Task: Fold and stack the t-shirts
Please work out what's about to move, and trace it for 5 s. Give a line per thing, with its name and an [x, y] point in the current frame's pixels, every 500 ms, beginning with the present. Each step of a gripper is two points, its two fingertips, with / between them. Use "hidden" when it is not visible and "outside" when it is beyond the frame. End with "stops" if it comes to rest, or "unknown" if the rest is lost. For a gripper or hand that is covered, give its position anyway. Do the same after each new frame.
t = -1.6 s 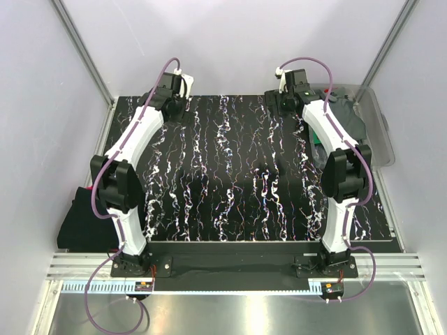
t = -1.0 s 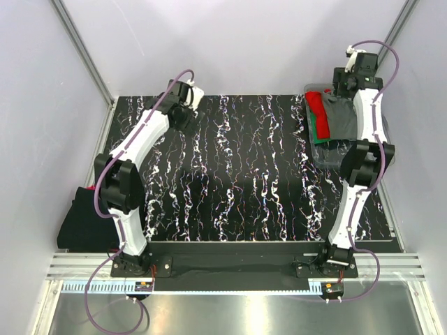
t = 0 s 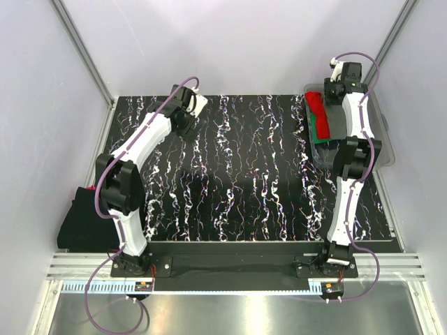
grey t-shirt: [344, 119] [302, 116] [261, 113] [239, 135] [246, 172] [246, 172] [246, 171] [248, 168] [250, 166] [253, 164] [251, 161]
robot's left gripper: [171, 126]/[189, 139] [170, 126]/[188, 140] [156, 134]/[176, 144] [132, 138]/[155, 143] [142, 143]/[163, 149] [167, 154]/[185, 165] [174, 159]/[190, 172] [217, 180]/[224, 196] [245, 202]/[248, 217] [244, 204]/[247, 218] [242, 204]/[245, 214]
robot's right gripper: [323, 103]/[328, 102] [329, 102]/[329, 102] [298, 42]/[298, 42] [259, 76]/[266, 70] [267, 159]/[271, 154] [264, 167]/[266, 162] [264, 154]/[264, 154] [263, 113]/[263, 113] [279, 114]/[279, 114] [281, 119]/[281, 119] [281, 123]/[281, 123]

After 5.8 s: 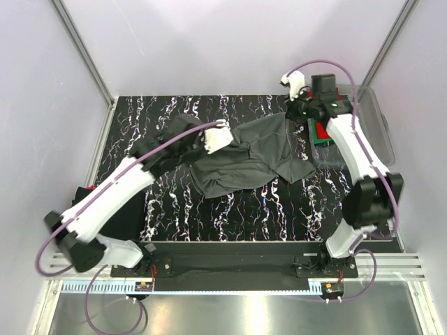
grey t-shirt: [247, 156] [247, 161] [230, 167] [225, 167] stops
robot's left gripper: [197, 149]/[197, 149] [169, 139]/[169, 139] [170, 132]/[170, 132] [177, 132]/[177, 132] [176, 139]/[176, 139] stops
robot's right gripper: [286, 116]/[286, 116] [299, 108]/[299, 108] [283, 113]/[286, 112] [278, 151]/[278, 148] [269, 160]/[269, 157] [265, 165]/[264, 162] [265, 168]/[264, 163] [266, 171]/[265, 166] [267, 174]/[265, 169] stops

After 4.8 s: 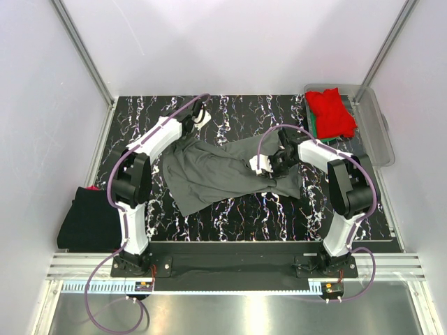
grey t-shirt: [226, 171] [226, 171] [226, 171] [227, 164] [231, 138] [236, 101] [228, 134] [229, 137] [235, 131] [239, 173] [235, 194]
robot's left gripper: [175, 140]/[175, 140] [175, 140]/[175, 140] [175, 140]/[175, 140] [175, 134]/[175, 134] [155, 83]/[155, 83] [133, 71]/[133, 71] [98, 81]/[98, 81] [118, 86]/[118, 86] [97, 107]/[97, 107] [113, 110]/[113, 110] [166, 150]/[166, 150]
robot's right gripper: [269, 178]/[267, 172] [268, 177]/[267, 172] [267, 175]/[267, 175] [267, 148]/[267, 148] [279, 70]/[279, 70] [319, 40]/[319, 40] [351, 59]/[351, 59] [323, 63]/[323, 63] [386, 90]/[386, 90] [360, 78]/[360, 78] [283, 117]/[283, 117]

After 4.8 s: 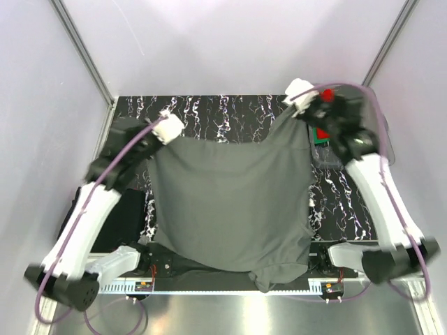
grey t-shirt: [236, 201] [233, 183] [232, 161] [231, 155] [230, 154] [230, 161] [230, 162] [231, 164] stops
robot's left gripper: [155, 134]/[155, 134] [170, 137]/[170, 137] [170, 115]/[170, 115] [171, 107]/[171, 107] [169, 110]/[169, 110] [168, 122]/[168, 122] [167, 118]/[167, 118] [167, 132]/[167, 132] [166, 139]/[167, 141] [160, 132]/[165, 135] [157, 151]/[164, 152]
robot's right gripper: [299, 103]/[299, 103] [274, 103]/[274, 103] [273, 89]/[273, 89] [275, 94]/[275, 94] [283, 97]/[283, 97] [282, 114]/[282, 114] [285, 116]/[285, 116] [284, 137]/[284, 137] [285, 143]/[285, 143] [278, 128]/[282, 125] [284, 124]/[289, 122]

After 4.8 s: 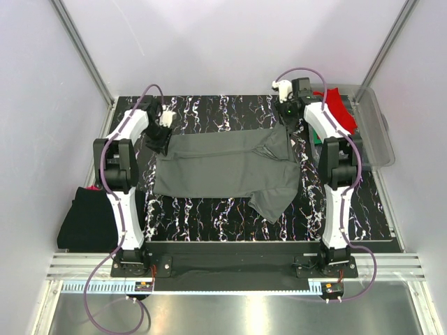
robot's left gripper: [160, 153]/[166, 154] [156, 149]/[162, 150] [160, 149]/[164, 149] [160, 149]/[160, 149] [156, 149]/[156, 149] [158, 145]/[158, 145] [167, 147]/[168, 147] [172, 149]/[172, 149] [162, 150]/[162, 150] [164, 134]/[164, 134] [162, 137]/[162, 137]
robot's right gripper: [280, 123]/[284, 120] [284, 122]/[289, 120] [282, 128]/[287, 126] [283, 130]/[283, 130] [290, 126]/[290, 126] [291, 130]/[292, 130] [289, 126]/[294, 124] [273, 127]/[278, 125] [273, 134]/[278, 133] stops

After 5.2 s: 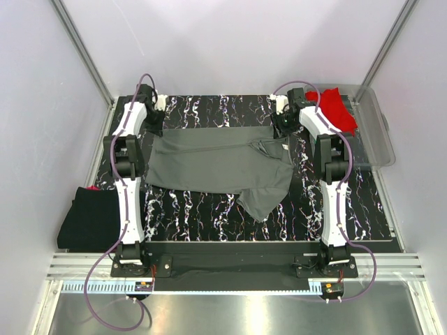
robot's left gripper: [161, 136]/[161, 136] [162, 132]/[162, 132] [161, 118]/[166, 119] [169, 161]/[171, 161] [169, 161]/[171, 162] [169, 161]/[171, 162] [169, 162]/[171, 162] [169, 163]/[171, 164] [170, 151]/[172, 151] [166, 140]/[168, 141] [161, 138]/[164, 139]
robot's right gripper: [275, 138]/[280, 136] [275, 133]/[280, 130] [271, 121]/[276, 118] [258, 136]/[261, 133] [257, 140]/[260, 138] [253, 141]/[255, 140] [249, 146]/[249, 146] [242, 148]/[242, 148] [248, 141]/[248, 140] [281, 125]/[281, 125] [282, 130]/[282, 130]

